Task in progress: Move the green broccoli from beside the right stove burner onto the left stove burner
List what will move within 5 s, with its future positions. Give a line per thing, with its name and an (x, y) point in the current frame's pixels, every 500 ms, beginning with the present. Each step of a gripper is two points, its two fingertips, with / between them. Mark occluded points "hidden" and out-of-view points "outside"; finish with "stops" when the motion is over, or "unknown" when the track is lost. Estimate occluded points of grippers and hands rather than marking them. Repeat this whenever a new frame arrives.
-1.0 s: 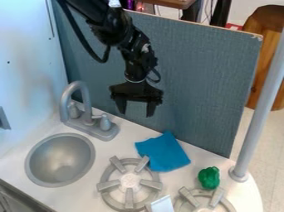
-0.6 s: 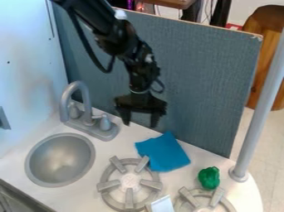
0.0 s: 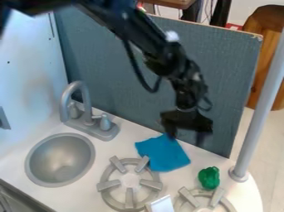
green toy broccoli: (209, 178) (209, 178) (209, 178) (210, 178) (213, 179) (223, 182) hidden (225, 181) (225, 181) (225, 182) (227, 182)
black robot gripper: (172, 139)/(199, 146) (192, 152)/(218, 162) (197, 162)/(222, 175) (201, 172)/(225, 186) (205, 178)/(225, 191) (215, 189)/(223, 196) (217, 179)/(227, 186) (218, 160)/(237, 171) (216, 165)/(240, 180) (218, 176)/(240, 191) (221, 179)/(238, 191)

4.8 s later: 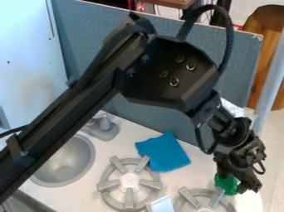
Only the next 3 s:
green toy broccoli: (226, 184) (228, 179) (215, 155) (160, 136) (120, 143) (120, 156) (120, 169)
black robot gripper: (221, 178)/(240, 193) (222, 179)/(236, 189) (207, 159)/(219, 164) (152, 139)/(164, 142) (112, 144)/(124, 148) (111, 157)/(123, 161) (111, 170)/(122, 174)

